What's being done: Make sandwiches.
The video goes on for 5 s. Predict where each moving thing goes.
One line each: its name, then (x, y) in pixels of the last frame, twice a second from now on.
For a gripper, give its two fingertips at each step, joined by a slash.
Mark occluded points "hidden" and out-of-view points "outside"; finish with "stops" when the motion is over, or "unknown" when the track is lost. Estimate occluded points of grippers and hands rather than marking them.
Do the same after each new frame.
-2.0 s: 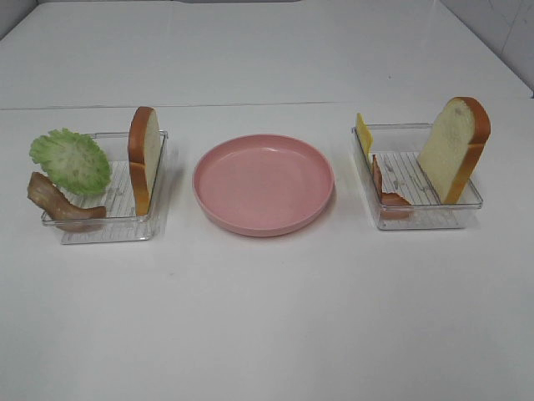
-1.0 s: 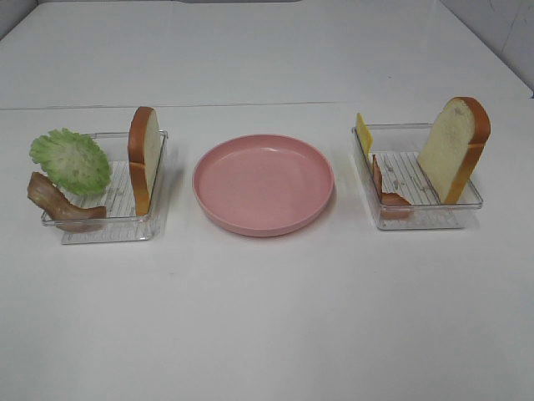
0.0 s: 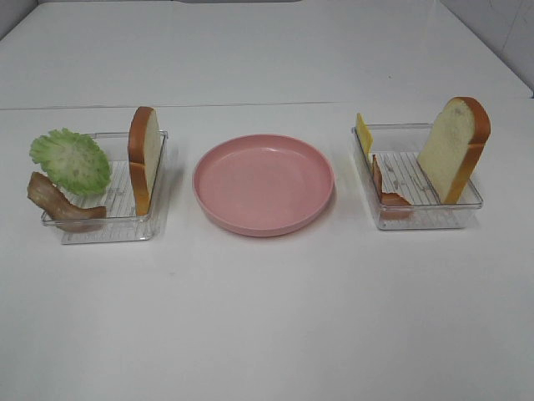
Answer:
white bread slice: (144, 160) (144, 160) (144, 160) (144, 160) (144, 160) (144, 160) (144, 160) (141, 160) (133, 119) (192, 118) (254, 128)
left gripper: outside outside (0, 109)/(42, 105) (28, 115)/(74, 112) (75, 125)/(128, 124) (117, 137)/(174, 137) (126, 152)/(166, 152) (126, 140)/(149, 144) (115, 92)/(139, 99) (169, 95)/(193, 97) (226, 109)/(251, 108)

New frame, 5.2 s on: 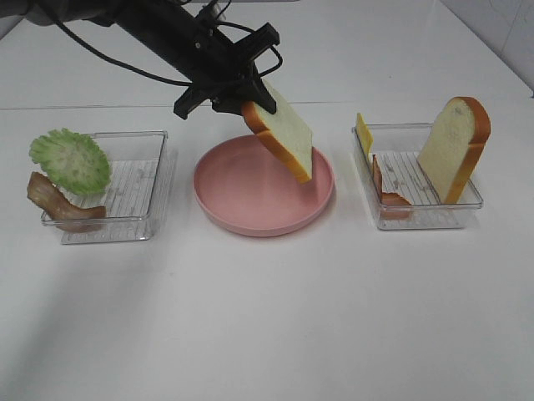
white bread slice: (279, 132) (283, 151) (283, 160) (268, 174) (259, 182) stops
left gripper: (249, 115)/(275, 112) (254, 134)/(279, 130) (255, 144)/(279, 140) (224, 155)/(267, 148) (181, 147)/(237, 137) (120, 108)/(180, 99) (58, 70)/(123, 62) (9, 86)/(58, 79) (3, 137)/(59, 129) (21, 158)/(76, 149) (41, 148)/(73, 148)

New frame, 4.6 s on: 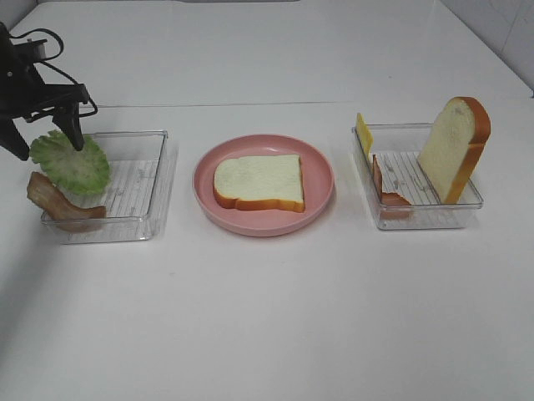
green lettuce leaf: (71, 162) (74, 162) (72, 149) (81, 126) (151, 83) (266, 113) (282, 146) (271, 167) (262, 174) stops
left gripper: (25, 160)/(79, 150) (45, 145)/(71, 147) (54, 128)/(71, 131) (73, 103)/(82, 107) (141, 61)/(150, 62) (258, 93)/(266, 93) (272, 126)/(280, 128) (253, 146)/(270, 147) (211, 144)/(261, 140) (155, 113)/(209, 122) (94, 111)/(143, 122)

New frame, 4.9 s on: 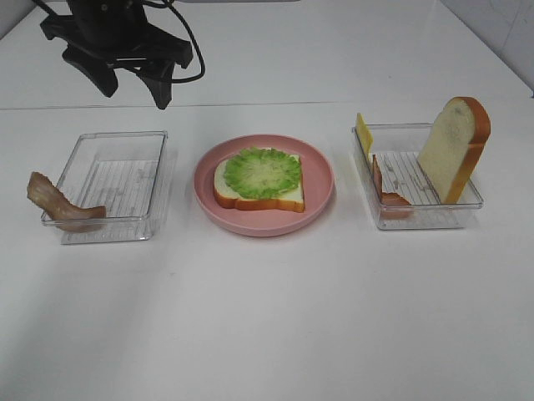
brown bacon strip: (62, 206) (62, 206) (62, 206) (62, 206) (63, 206) (70, 200) (119, 158) (218, 110) (280, 125) (269, 157) (251, 170)
left gripper: (109, 97)/(163, 109) (51, 150)/(88, 155) (0, 191)/(29, 189) (13, 194)/(65, 191) (34, 193)/(65, 195) (56, 182)/(68, 186) (109, 139)/(118, 140) (207, 93)/(216, 90) (270, 109)/(279, 106) (251, 145)/(270, 139) (219, 143)/(259, 130)

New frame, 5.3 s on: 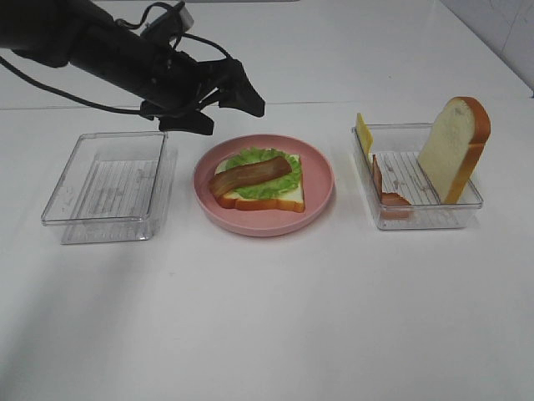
left gripper: (212, 133)/(264, 114) (108, 80)/(166, 74) (0, 13)/(18, 8) outside outside outside outside outside outside outside outside
right gripper: outside outside outside outside outside outside outside (517, 147)/(532, 157) (474, 125)/(529, 135) (430, 127)/(484, 135) (357, 140)/(405, 140)

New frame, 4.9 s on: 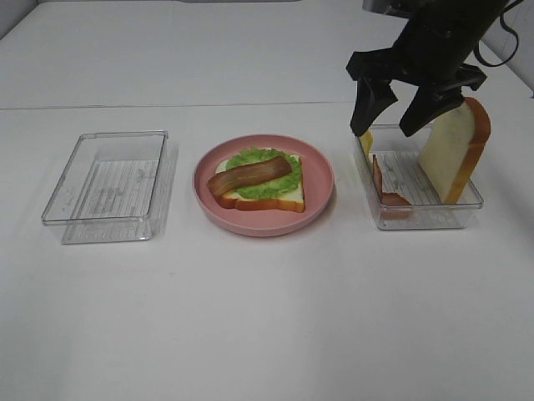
reddish bacon strip: (386, 191) (386, 191) (388, 191) (386, 158) (319, 94) (256, 88) (215, 123) (209, 147) (235, 160) (262, 172) (264, 173)
right gripper: (356, 135)/(406, 135) (359, 171)/(403, 171) (373, 174)/(390, 173) (382, 137)/(389, 136) (323, 61)/(329, 64) (260, 51)/(266, 57) (217, 90)/(224, 95) (216, 119)/(223, 124) (240, 134)/(261, 143) (264, 147)/(302, 161) (309, 118)/(359, 122)

